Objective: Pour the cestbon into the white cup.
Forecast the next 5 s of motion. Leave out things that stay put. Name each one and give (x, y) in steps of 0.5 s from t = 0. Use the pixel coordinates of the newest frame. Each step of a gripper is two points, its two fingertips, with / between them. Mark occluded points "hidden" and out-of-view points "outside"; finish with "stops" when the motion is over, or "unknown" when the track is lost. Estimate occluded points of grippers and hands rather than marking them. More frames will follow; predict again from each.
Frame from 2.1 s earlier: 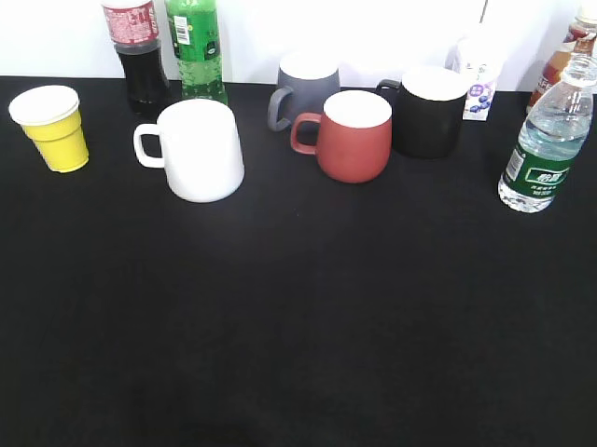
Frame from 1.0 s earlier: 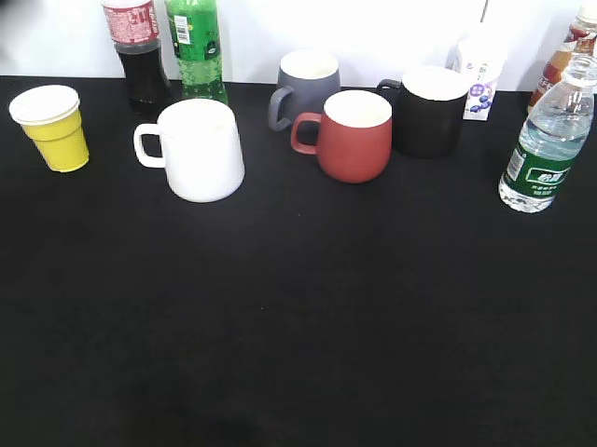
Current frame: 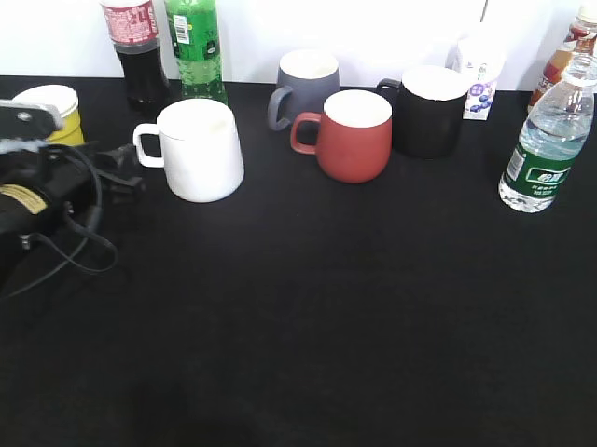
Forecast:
white mug: (196, 150) (199, 147) (202, 143) (172, 130) (154, 131) (167, 149) (167, 149) (167, 152) (167, 153) (203, 184) (314, 211)
clear water bottle with green label: (548, 138) (548, 138) (548, 138) (548, 138) (548, 138) (548, 138) (548, 138) (549, 135) (550, 132) (539, 98) (537, 47)
robot's left gripper: (100, 153)/(131, 155) (117, 137)/(147, 141) (140, 129)/(167, 134) (156, 97)/(160, 99) (125, 80)/(131, 83) (131, 84)/(137, 87) (131, 84)/(136, 87) (131, 86)/(136, 90) (131, 89)/(136, 92) (141, 96)/(145, 99) (366, 150)/(370, 155)
robot's right gripper: outside outside outside outside outside outside (574, 195)/outside (525, 178)/(581, 178) (510, 146)/(549, 144) (496, 126)/(535, 117) (500, 31)/outside

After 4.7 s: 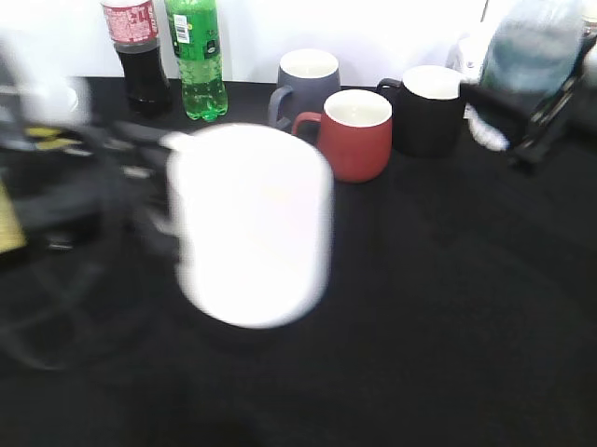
white mug: (248, 223) (365, 202) (463, 187) (464, 204) (467, 223) (465, 224) (460, 220) (399, 150) (183, 52) (177, 121) (205, 134)
clear water bottle with green label: (525, 61) (546, 36) (563, 16) (561, 22) (557, 29) (555, 31) (559, 25) (554, 27) (551, 50) (551, 51) (549, 57)
robot's left gripper: (221, 147)/(225, 151) (406, 124)/(411, 129) (413, 114)/(419, 118) (420, 134)/(425, 138) (424, 142)/(429, 147) (423, 144)/(428, 148) (422, 145)/(427, 149) (363, 94)/(367, 98) outside (131, 89)/(136, 90) (171, 109)/(176, 110)
robot's right gripper: (469, 87)/(506, 51) (508, 15)/outside (510, 12)/outside (512, 12)/outside (517, 7)/outside outside outside (498, 10)/outside (505, 36)/(544, 18) (506, 36)/(544, 18) (501, 44)/(540, 27)

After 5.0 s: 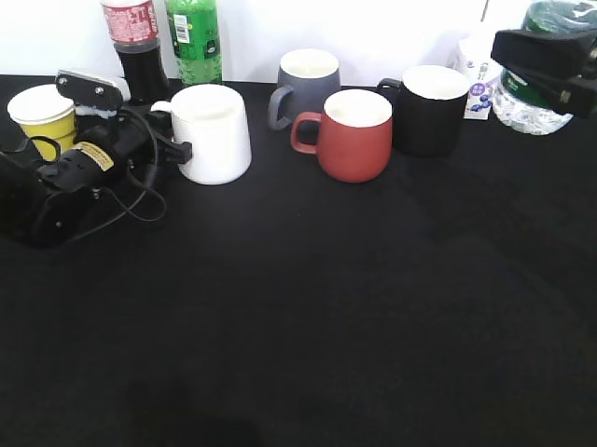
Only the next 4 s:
clear water bottle with green label: (548, 58) (551, 92) (553, 124) (551, 125) stops
robot's left gripper: (170, 109)/(178, 110) (124, 151)/(148, 156) (72, 82)/(101, 92) (75, 96)/(103, 106) (57, 156)/(91, 160) outside stops
robot's right gripper: (501, 44)/(540, 27) (535, 33)/(576, 32) (517, 135)/(557, 133) (523, 174)/(576, 174) outside outside stops

